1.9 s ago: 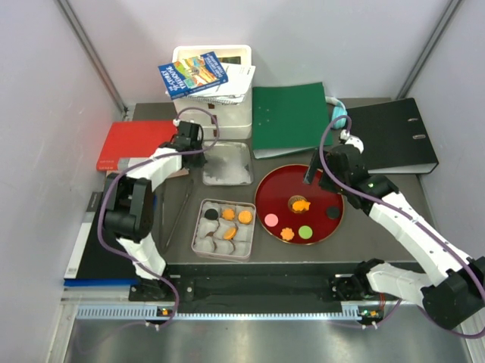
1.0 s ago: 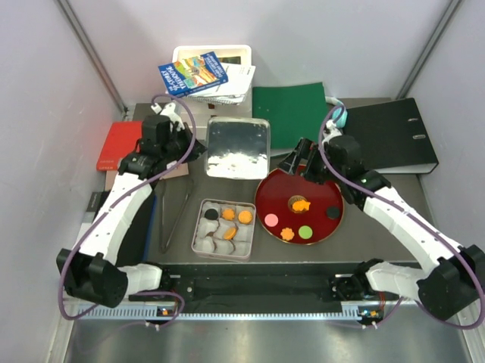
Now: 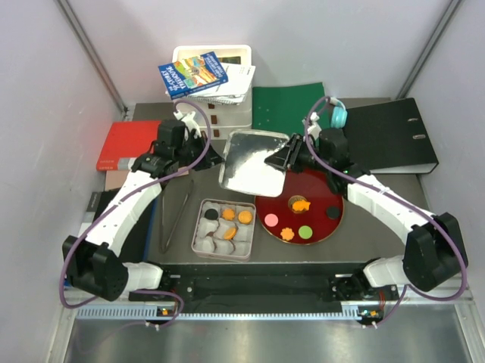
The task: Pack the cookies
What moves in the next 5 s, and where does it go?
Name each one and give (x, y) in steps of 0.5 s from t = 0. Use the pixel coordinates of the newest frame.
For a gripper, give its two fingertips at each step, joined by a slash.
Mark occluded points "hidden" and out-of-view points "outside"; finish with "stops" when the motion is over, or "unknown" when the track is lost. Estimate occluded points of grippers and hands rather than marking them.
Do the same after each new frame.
pink tin lid with rabbit picture: (255, 163) (267, 166) (277, 144) (283, 155) (268, 163) (267, 161) (266, 155) (258, 132) (253, 139) (260, 141) (261, 144)
robot's left gripper: (224, 160)/(224, 160) (205, 156)/(225, 151) (201, 149)/(223, 137) (227, 160)/(242, 145) (242, 160)/(253, 149) (248, 159)/(251, 156) (252, 152)/(254, 151) (245, 122)/(246, 120) (239, 133)/(240, 132) (246, 136)/(246, 135) (247, 139)/(248, 138)
robot's right gripper: (267, 160)/(269, 161) (277, 162)/(278, 162) (288, 150)/(289, 149) (283, 159)/(284, 158) (266, 170)/(267, 169) (265, 169)/(266, 168) (267, 180)/(283, 166) (291, 201)/(314, 183) (324, 151)/(347, 162) (281, 147)/(286, 161) (276, 142)/(277, 149)

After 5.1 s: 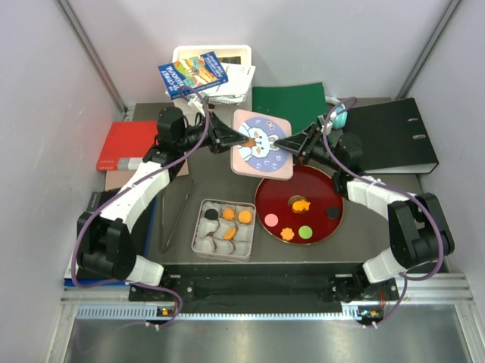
pink tin lid with rabbit picture: (261, 144) (264, 143) (269, 150) (266, 173) (259, 204) (252, 217) (245, 223) (242, 229) (241, 232) (241, 231) (240, 228)
robot's left gripper: (247, 139)/(248, 138) (244, 141)/(246, 139) (227, 154)/(236, 147) (198, 173)/(207, 167) (186, 202)/(189, 199) (190, 218)/(191, 217) (192, 220)/(193, 220) (193, 221)/(194, 221) (194, 223)/(194, 222) (194, 224)/(195, 223) (195, 227)/(196, 227)
robot's right gripper: (276, 142)/(276, 148) (278, 141)/(278, 142) (284, 145)/(284, 146) (285, 165)/(285, 166) (269, 198)/(269, 198) (265, 205)/(265, 206) (259, 213)/(259, 213) (255, 222)/(255, 222) (253, 217)/(255, 222) (256, 218)/(257, 219) (250, 219)/(250, 219)

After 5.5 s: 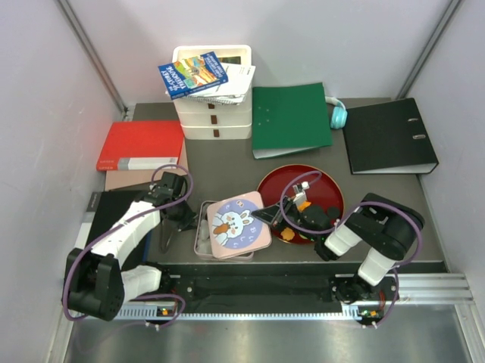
pink tin lid with rabbit picture: (239, 225) (238, 224) (238, 226) (241, 226) (246, 229) (244, 230) (237, 229) (231, 229) (231, 229) (231, 229) (227, 230)
robot's left gripper: (196, 227)/(197, 226) (197, 227)/(198, 227) (197, 227)/(198, 226) (198, 225)/(198, 225) (198, 226)/(198, 225) (198, 226)/(198, 226) (198, 226)/(199, 226) (195, 223)/(197, 222) (188, 223)/(189, 223) stops
robot's right gripper: (253, 213)/(253, 213) (250, 211)/(253, 214) (246, 203)/(254, 207) (253, 217)/(267, 219) (260, 221)/(275, 222) (251, 226)/(266, 226) (244, 218)/(258, 220) (252, 211)/(268, 211) (262, 211)/(262, 211) (274, 232)/(274, 232) (261, 245)/(261, 245)

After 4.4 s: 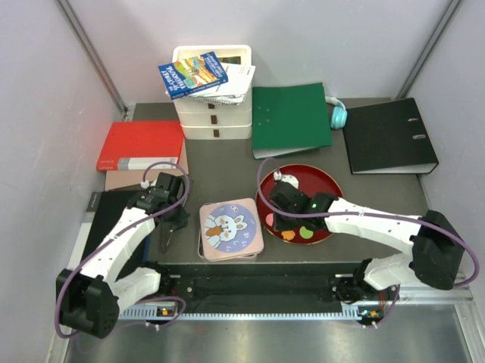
robot's left gripper: (185, 225)/(185, 225) (186, 225)/(186, 225) (187, 226)/(187, 226) (189, 225)/(189, 225) (191, 226)/(191, 226) (192, 226)/(193, 226) (193, 225)/(193, 225) (196, 226)/(196, 226) (197, 224)/(197, 224) (190, 215)/(192, 214) (190, 216)/(191, 216)
robot's right gripper: (274, 226)/(274, 226) (262, 244)/(262, 244) (256, 246)/(256, 246) (250, 228)/(250, 228) (242, 216)/(242, 216) (246, 212)/(246, 212) (249, 208)/(249, 208) (242, 207)/(242, 207) (234, 231)/(234, 231) (236, 225)/(236, 225) (235, 218)/(235, 218)

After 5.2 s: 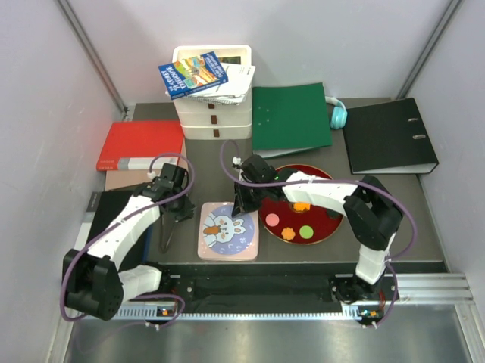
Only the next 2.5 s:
robot's left gripper: (191, 216)/(192, 215) (199, 211)/(201, 210) (218, 210)/(219, 210) (222, 207)/(223, 206) (223, 206)/(224, 206) (224, 203)/(225, 203)
robot's right gripper: (234, 215)/(234, 215) (230, 212)/(230, 212) (231, 211)/(231, 211) (241, 206)/(241, 206) (241, 218)/(241, 218) (242, 209)/(242, 209)

